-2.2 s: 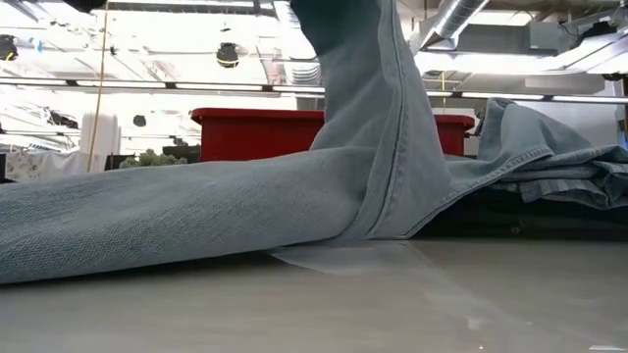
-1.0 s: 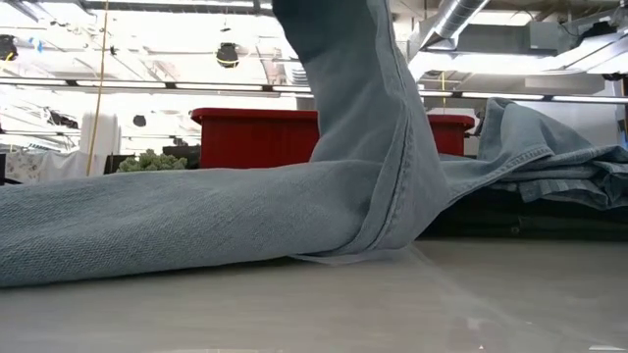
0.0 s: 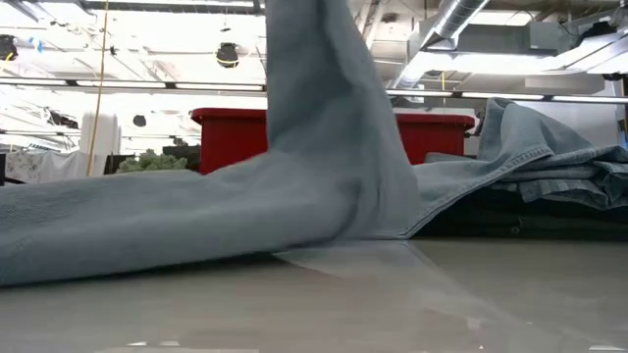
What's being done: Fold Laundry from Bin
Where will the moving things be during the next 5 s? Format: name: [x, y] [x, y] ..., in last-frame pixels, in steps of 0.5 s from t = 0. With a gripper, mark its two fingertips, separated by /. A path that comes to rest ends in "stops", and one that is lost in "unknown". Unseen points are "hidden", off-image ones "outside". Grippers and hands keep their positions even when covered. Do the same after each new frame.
light blue jeans: [275, 181] [233, 161] [209, 156] [191, 150] [176, 143] [175, 147] [175, 149] stops
robot's right gripper: outside outside/[375, 11] [330, 56]/[355, 70] [323, 48]/[349, 65] [232, 35]/[259, 49] [201, 11]/[224, 27] [207, 10]/[229, 25] outside outside/[228, 6] [165, 12]/[191, 20] outside

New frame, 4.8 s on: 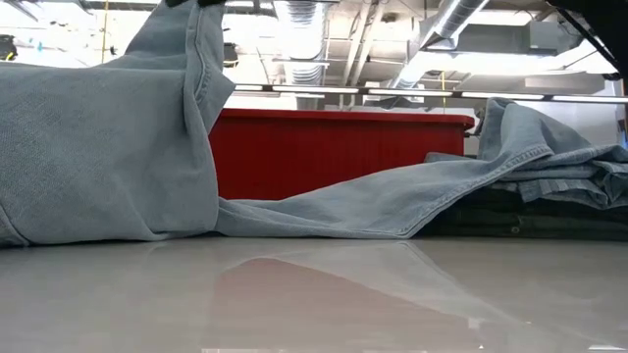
light blue jeans: [177, 153] [177, 153] [177, 156] [179, 152] [183, 146] [186, 163] [191, 155] [196, 155] [197, 153] [201, 149] [206, 146]
robot's right gripper: [172, 9]/[203, 10] [175, 23]/[206, 23] [220, 31]/[231, 27] [236, 15]/[236, 15] [230, 18]/[230, 18] [226, 43]/[227, 43] [269, 21]/[269, 21] [275, 26]/[275, 26] [299, 35]/[299, 35] [300, 4]/[300, 4] outside

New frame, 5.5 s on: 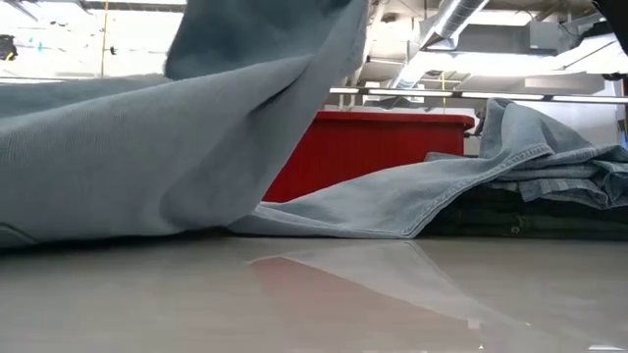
light blue jeans: [210, 143] [208, 137] [221, 139] [245, 143] [296, 175] [311, 189] [305, 194] [299, 198] stops

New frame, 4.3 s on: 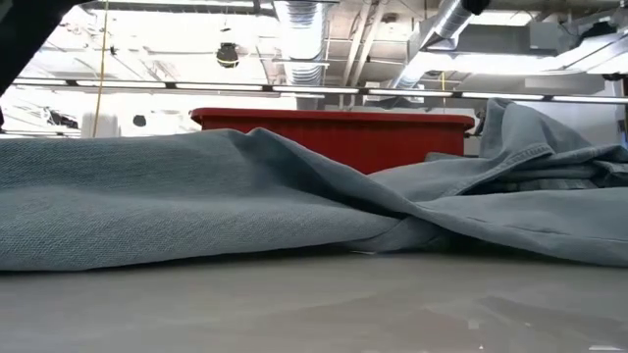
light blue jeans: [299, 199] [299, 199] [299, 199] [299, 199] [299, 199] [299, 199] [299, 199] [300, 199] [304, 200] [311, 189] [321, 233]
robot's left gripper: outside outside outside outside [47, 133]/[40, 138] outside [20, 100]/[1, 91] [7, 165]/outside outside outside outside
robot's right gripper: outside outside outside/[514, 14] [524, 186]/[520, 186] [543, 267]/[543, 267] [525, 185]/[517, 185] [471, 215]/[458, 211] [487, 241]/[486, 241] [553, 293]/[552, 293] outside outside

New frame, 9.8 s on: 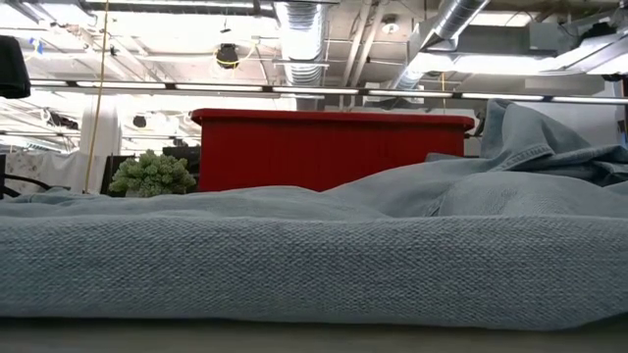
light blue jeans: [329, 243] [329, 245] [329, 248] [327, 250] [331, 249] [339, 247] [333, 253] [324, 257] stops

